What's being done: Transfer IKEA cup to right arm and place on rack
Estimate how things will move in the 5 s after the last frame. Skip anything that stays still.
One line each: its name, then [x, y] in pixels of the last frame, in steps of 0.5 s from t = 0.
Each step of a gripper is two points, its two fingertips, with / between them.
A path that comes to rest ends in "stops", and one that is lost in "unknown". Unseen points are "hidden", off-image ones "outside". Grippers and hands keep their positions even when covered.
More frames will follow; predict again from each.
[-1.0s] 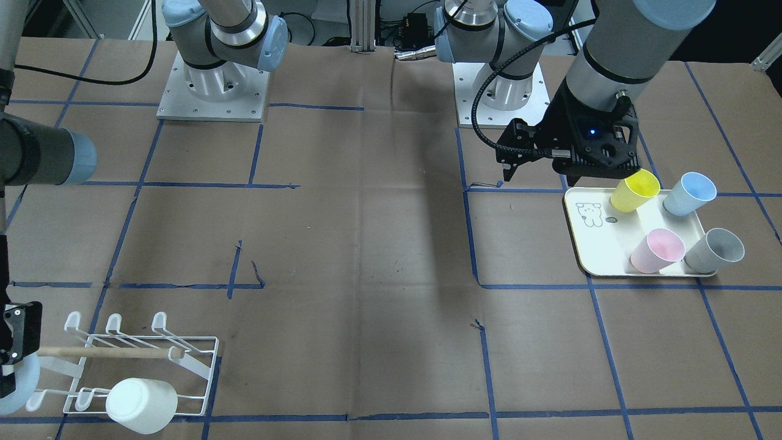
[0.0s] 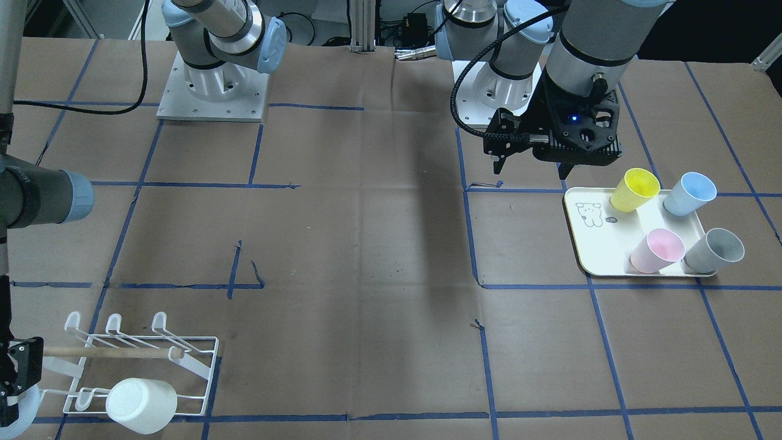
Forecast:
light blue cup: [10, 412] [24, 409] [39, 406] [53, 402] stops
robot's right gripper: [5, 424]/outside [34, 413]/outside [46, 407]/outside [45, 405]/outside [46, 385]/outside [65, 297]/outside [135, 213]/[75, 216] [213, 164]/[154, 161] [243, 151]/[184, 149] stops

